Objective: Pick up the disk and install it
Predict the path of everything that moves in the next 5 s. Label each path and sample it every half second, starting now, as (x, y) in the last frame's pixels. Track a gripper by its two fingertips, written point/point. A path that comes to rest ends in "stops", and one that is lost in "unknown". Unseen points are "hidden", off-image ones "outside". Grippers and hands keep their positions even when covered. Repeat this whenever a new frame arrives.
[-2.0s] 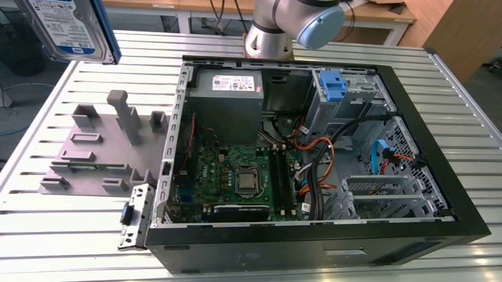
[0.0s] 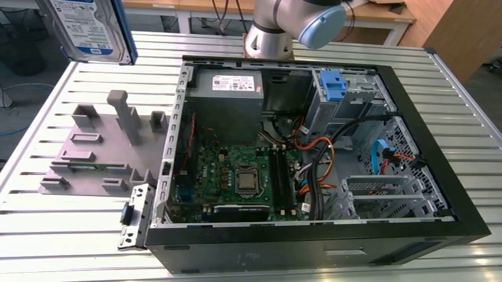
hard disk in blue caddy: (85, 20) (93, 20) (101, 20) (110, 21) (120, 21) (129, 21) (139, 21) (149, 21) (158, 22) (168, 22) (177, 22)

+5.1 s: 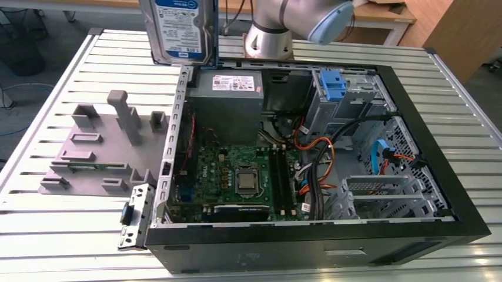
hard disk in blue caddy: (179, 22) (192, 22) (203, 23) (212, 23) (220, 23) (229, 23) (238, 24) (246, 24) (254, 24) (262, 25) (268, 25)
black robot gripper: outside outside outside outside outside outside outside (249, 2)/(249, 0) (258, 3)/(257, 0) (267, 3)/(266, 0) (273, 4)/(272, 0)

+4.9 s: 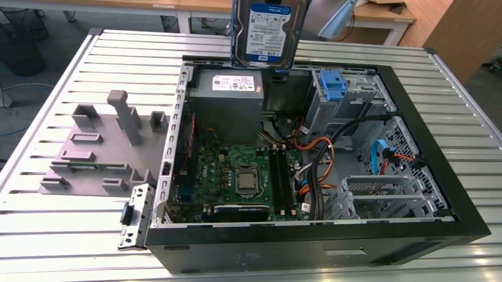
hard disk in blue caddy: (268, 25) (269, 25) (270, 26) (270, 27) (271, 28) (271, 30) (271, 33) (272, 36) (272, 39) (273, 42) (273, 45)
black robot gripper: (273, 4)/(272, 0) (274, 4)/(273, 0) (275, 4)/(274, 0) (275, 5)/(274, 1) (275, 7)/(274, 1) (276, 9)/(275, 3) (276, 13)/(275, 6) (277, 16)/(276, 10) (278, 20)/(276, 13) (278, 23)/(277, 16) (279, 26)/(277, 19)

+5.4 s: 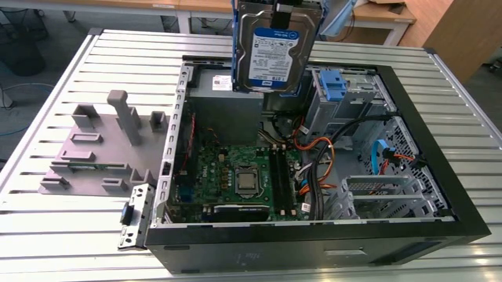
hard disk in blue caddy: (274, 48) (275, 51) (275, 54) (276, 56) (276, 58) (277, 60) (277, 62) (277, 65) (278, 68) (279, 72) (280, 76)
black robot gripper: (279, 28)/(278, 21) (280, 31)/(279, 24) (281, 34)/(279, 27) (281, 36)/(280, 29) (282, 38)/(280, 31) (282, 41)/(280, 33) (282, 43)/(281, 36) (283, 46)/(282, 38) (284, 50)/(283, 42) (285, 54)/(283, 46) (285, 58)/(284, 50)

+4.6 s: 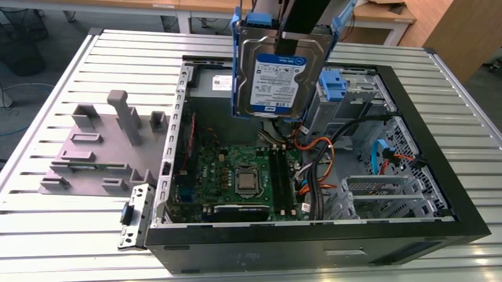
hard disk in blue caddy: (279, 73) (280, 77) (281, 81) (282, 84) (283, 87) (283, 89) (283, 90) (283, 91) (284, 92) (285, 97) (285, 101)
black robot gripper: (285, 55)/(283, 47) (286, 59)/(284, 51) (286, 63)/(285, 55) (287, 67)/(286, 58) (288, 70)/(287, 61) (289, 73)/(288, 63) (289, 73)/(288, 64) (289, 74)/(288, 65) (290, 76)/(288, 67) (291, 81)/(289, 72) (292, 85)/(290, 76)

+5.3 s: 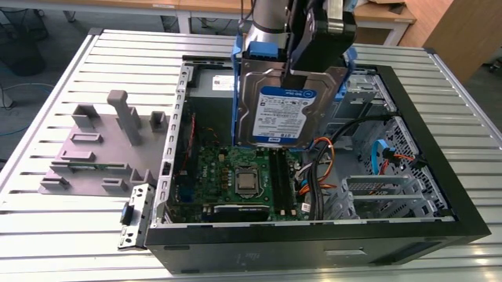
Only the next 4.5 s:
hard disk in blue caddy: (285, 103) (288, 107) (291, 111) (293, 115) (298, 118) (306, 120) (316, 121) (325, 123) (334, 124) (345, 125)
black robot gripper: (292, 88)/(290, 78) (295, 92)/(293, 82) (298, 96)/(296, 87) (301, 101)/(299, 91) (306, 104)/(304, 94) (315, 106)/(313, 96) (326, 108)/(323, 98) (336, 110)/(333, 99) (346, 111)/(343, 101) (359, 112)/(355, 102)

